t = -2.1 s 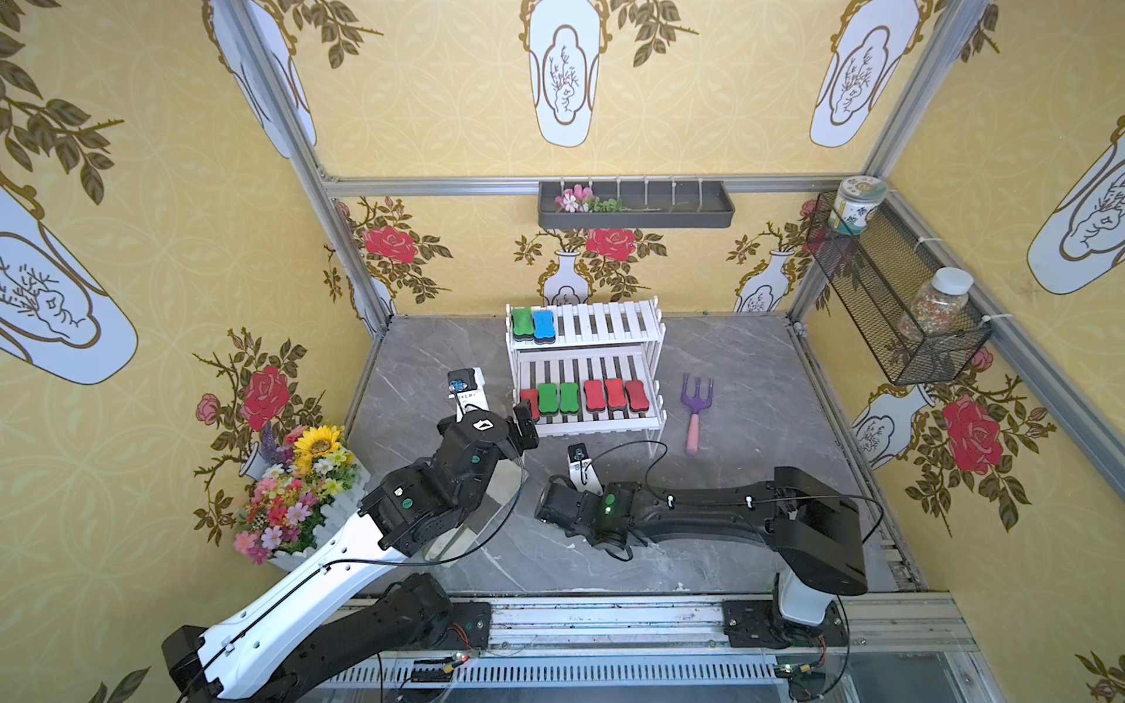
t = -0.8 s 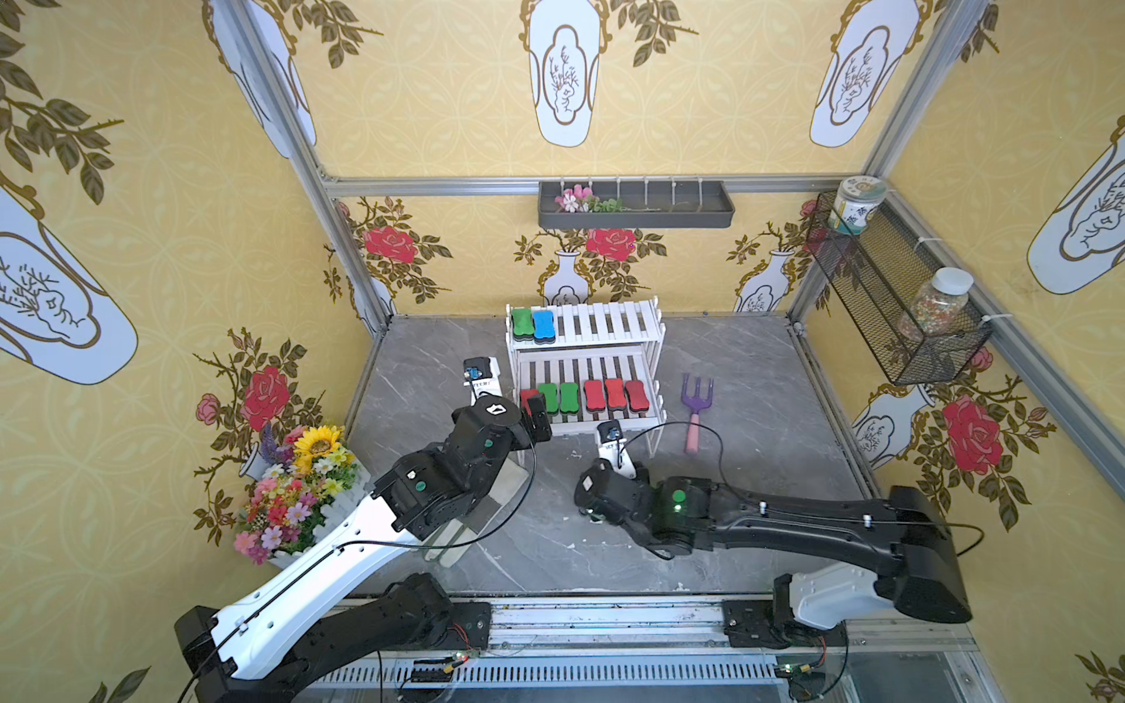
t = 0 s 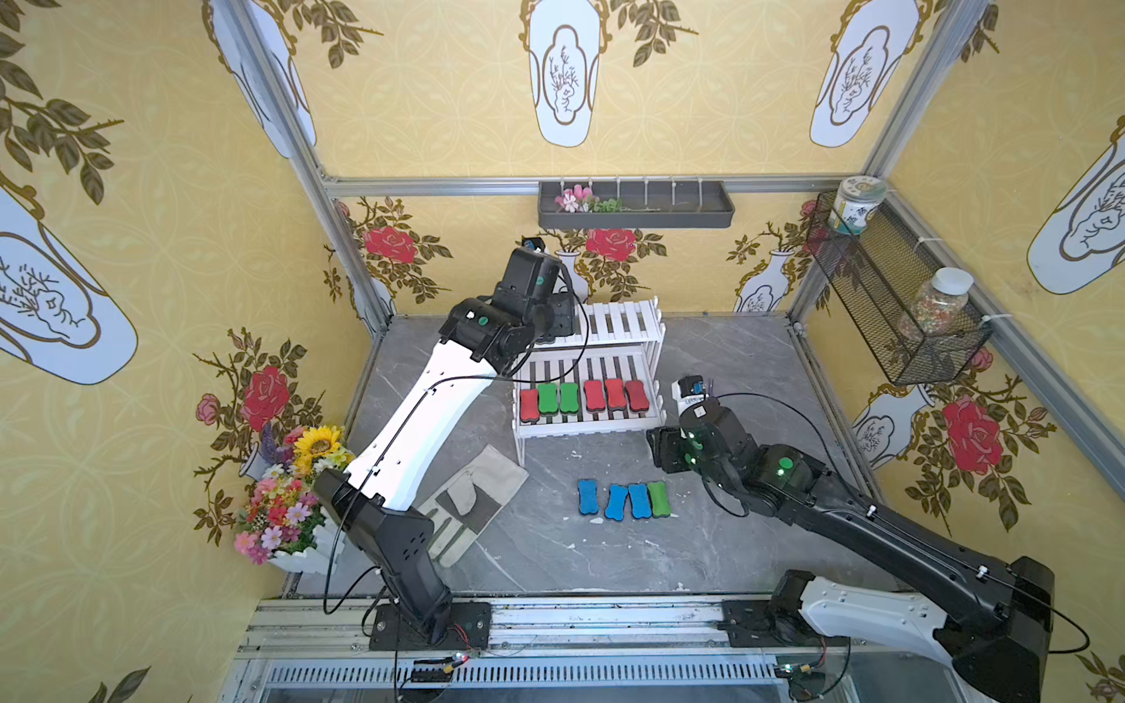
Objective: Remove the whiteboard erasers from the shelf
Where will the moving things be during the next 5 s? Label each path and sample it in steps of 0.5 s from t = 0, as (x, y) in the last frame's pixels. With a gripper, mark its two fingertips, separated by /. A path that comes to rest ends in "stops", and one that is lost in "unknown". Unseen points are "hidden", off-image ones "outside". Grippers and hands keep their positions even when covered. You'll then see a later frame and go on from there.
robot's left gripper: (534, 309)/(568, 308) (528, 315)/(561, 317) (529, 319)/(560, 322) (535, 320)/(563, 322) (535, 316)/(563, 319) (534, 321)/(562, 324) (538, 323)/(561, 326) (548, 330)/(570, 331) (539, 475)/(560, 472) (550, 498)/(567, 495) (561, 496)/(578, 494)
robot's right gripper: (647, 434)/(676, 430) (657, 437)/(687, 434) (658, 435)/(688, 433) (663, 433)/(693, 432) (665, 432)/(695, 431) (669, 430)/(699, 429) (671, 429)/(702, 429) (673, 428)/(704, 428) (679, 422)/(709, 422) (682, 412)/(712, 413) (685, 406)/(716, 408)

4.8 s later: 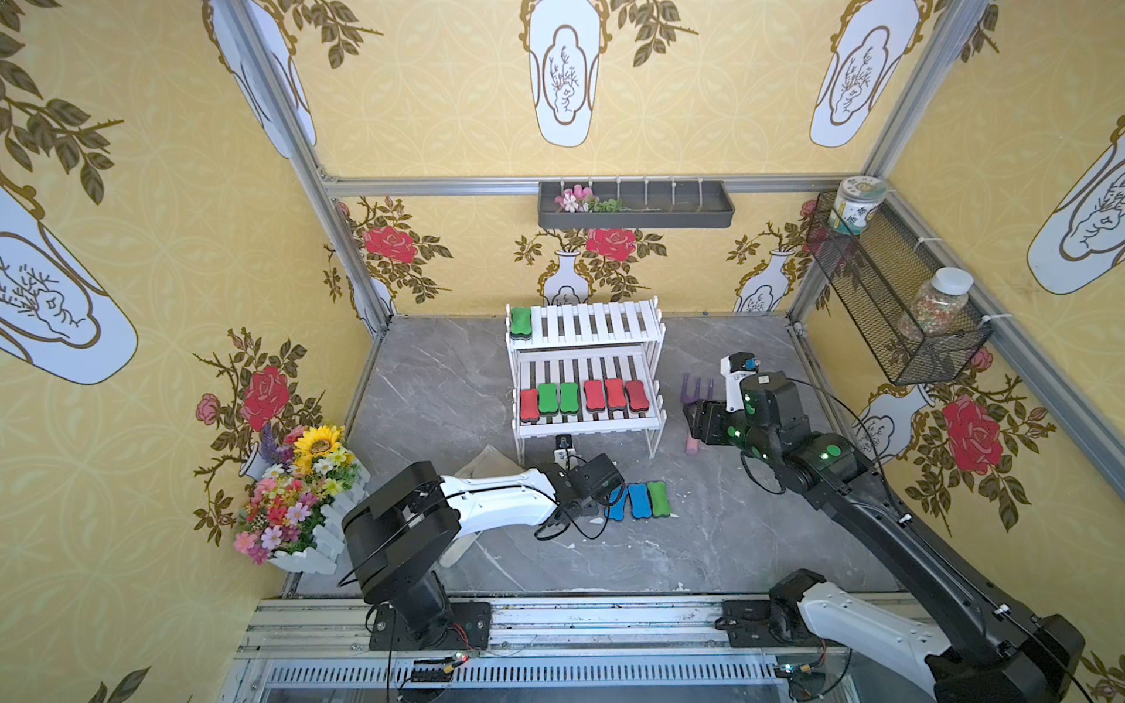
robot's left gripper: (562, 496)/(579, 494) (555, 497)/(577, 495) (560, 483)/(590, 480) (524, 363)/(565, 354) (499, 311)/(532, 308) (509, 307)/(538, 307) (508, 316)/(535, 317) (510, 315)/(533, 316) (516, 319)/(534, 320) (524, 334)/(545, 334) (531, 478)/(550, 475)
robot's right gripper: (685, 408)/(715, 409) (686, 408)/(717, 409) (688, 407)/(720, 409) (679, 412)/(711, 412) (628, 427)/(653, 419) (629, 425)/(655, 417) (632, 423)/(659, 414) (635, 421)/(663, 412) (637, 422)/(665, 414) (641, 418)/(670, 411) (644, 413)/(673, 407)

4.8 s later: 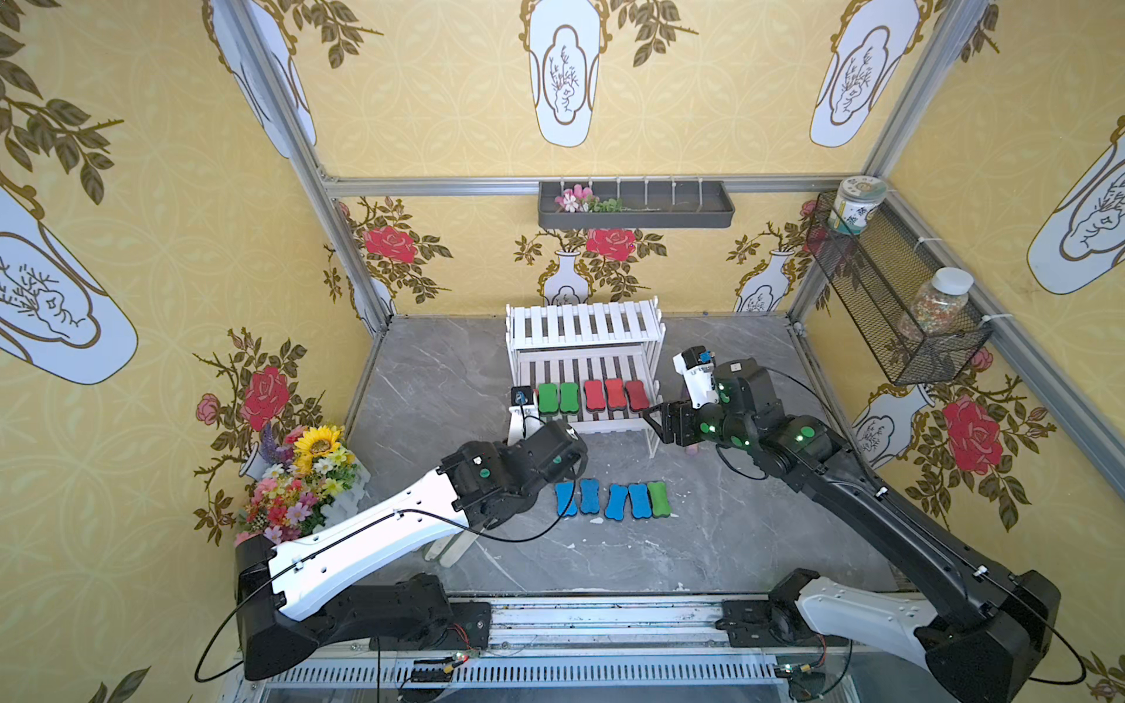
robot's left gripper: (527, 445)/(547, 443) (535, 507)/(553, 504) (534, 503)/(551, 499) (534, 500)/(552, 497) (533, 489)/(560, 483) (517, 431)/(567, 419) (490, 418)/(540, 407) (487, 417)/(537, 408) stops
robot's right gripper: (644, 414)/(672, 407) (647, 408)/(677, 402) (650, 405)/(680, 399) (651, 408)/(681, 402) (654, 405)/(685, 400) (637, 433)/(665, 428) (618, 409)/(643, 405) (613, 393)/(636, 388) (605, 397)/(626, 392) stops

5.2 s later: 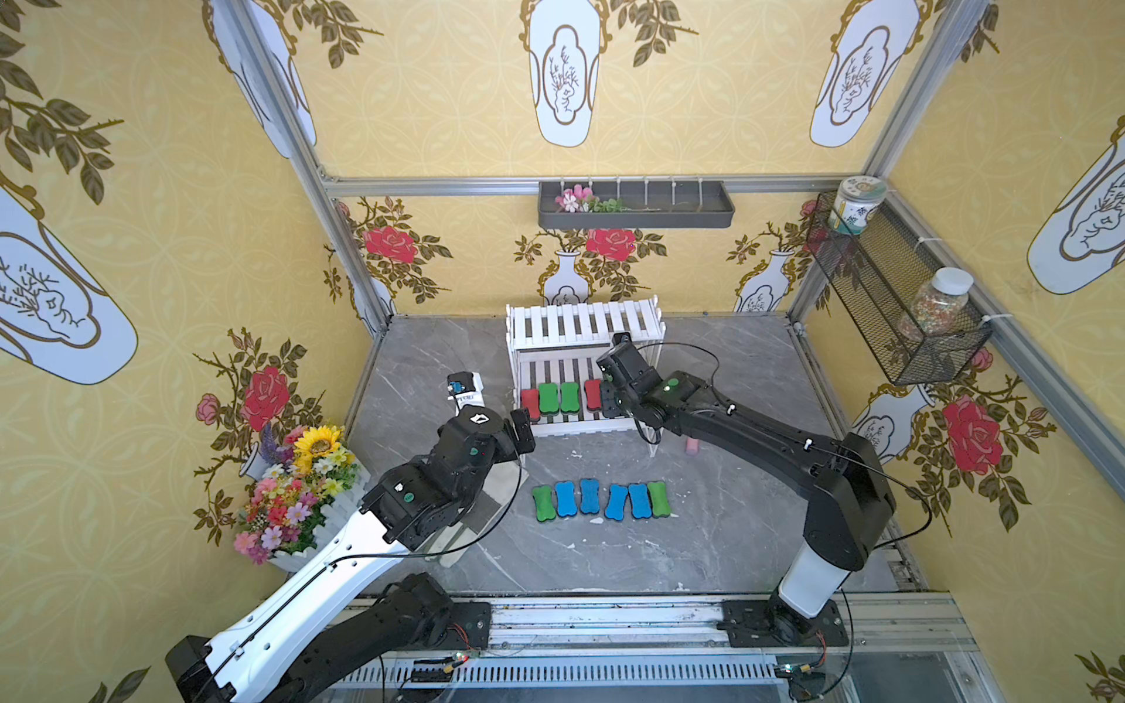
red eraser: hidden hidden hidden hidden (618, 401) (636, 460) hidden hidden hidden (666, 547) (666, 547)
robot's left gripper: (477, 421)/(527, 411) (479, 420)/(529, 410) (479, 420)/(529, 411) (480, 421)/(529, 412) (479, 421)/(529, 411) (480, 421)/(530, 412) (481, 421)/(531, 412) (482, 421)/(532, 413) (484, 422)/(534, 414) (491, 420)/(540, 412) (512, 408)/(561, 402)
robot's right gripper: (606, 392)/(625, 389) (607, 393)/(626, 390) (606, 395)/(625, 393) (606, 394)/(622, 393) (611, 395)/(627, 394) (639, 487)/(655, 487) (669, 554)/(686, 554) (660, 548)/(677, 548) (656, 548)/(678, 547) (651, 491)/(678, 490) (641, 411)/(667, 410)

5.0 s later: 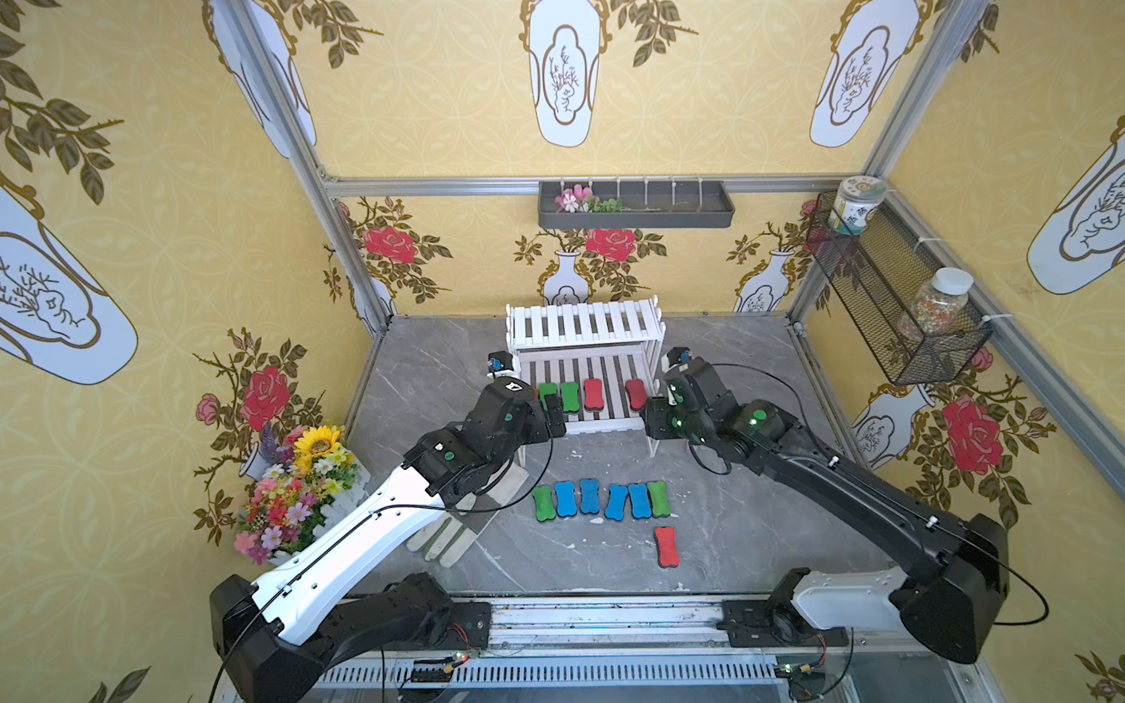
robot's right gripper: (641, 411)/(667, 410) (621, 392)/(643, 388) (620, 395)/(641, 391) (623, 394)/(643, 391) (625, 393)/(644, 390) (626, 394)/(642, 391) (619, 393)/(635, 391) (620, 389)/(642, 386) (622, 393)/(638, 391) (625, 399)/(641, 398) (645, 522)/(660, 519)

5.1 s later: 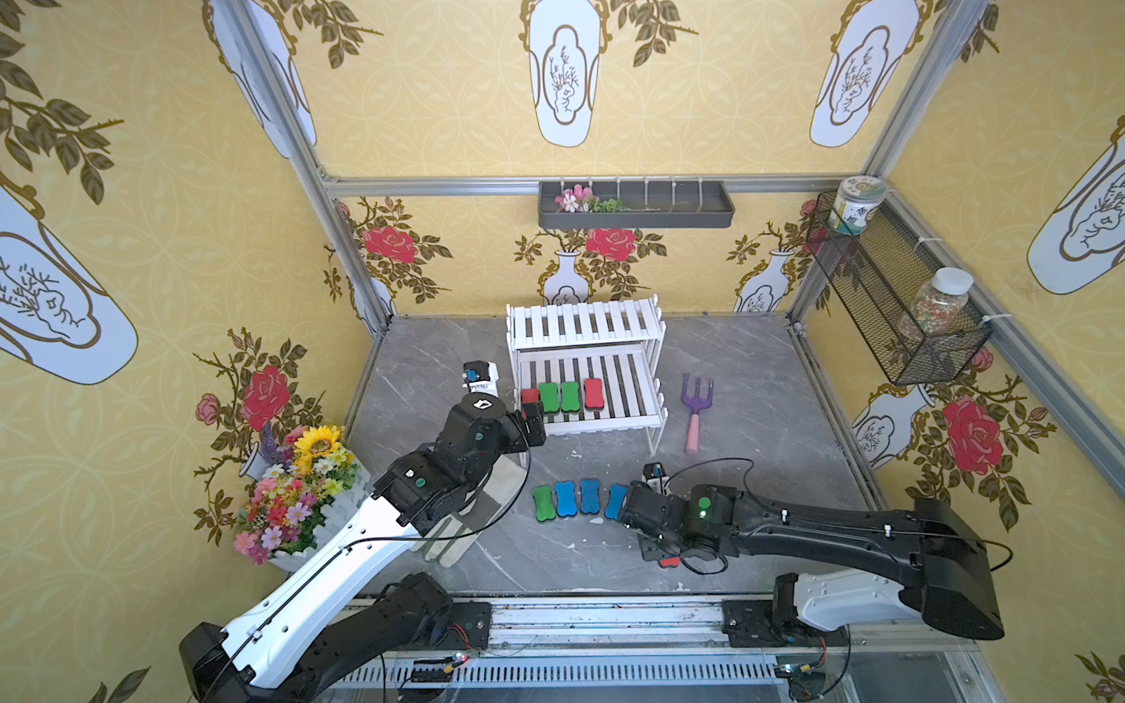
robot's left gripper: (493, 411)/(541, 405) (494, 412)/(543, 406) (495, 412)/(543, 407) (494, 412)/(543, 407) (501, 411)/(549, 406) (557, 401)/(599, 400) (581, 396)/(610, 398) (584, 391)/(608, 393) (576, 396)/(600, 398) stops
robot's right gripper: (647, 537)/(662, 534) (635, 548)/(650, 545) (630, 544)/(647, 539) (626, 542)/(648, 537) (625, 513)/(654, 506) (661, 456)/(688, 456) (672, 457)/(698, 457) (678, 456)/(704, 458) stops

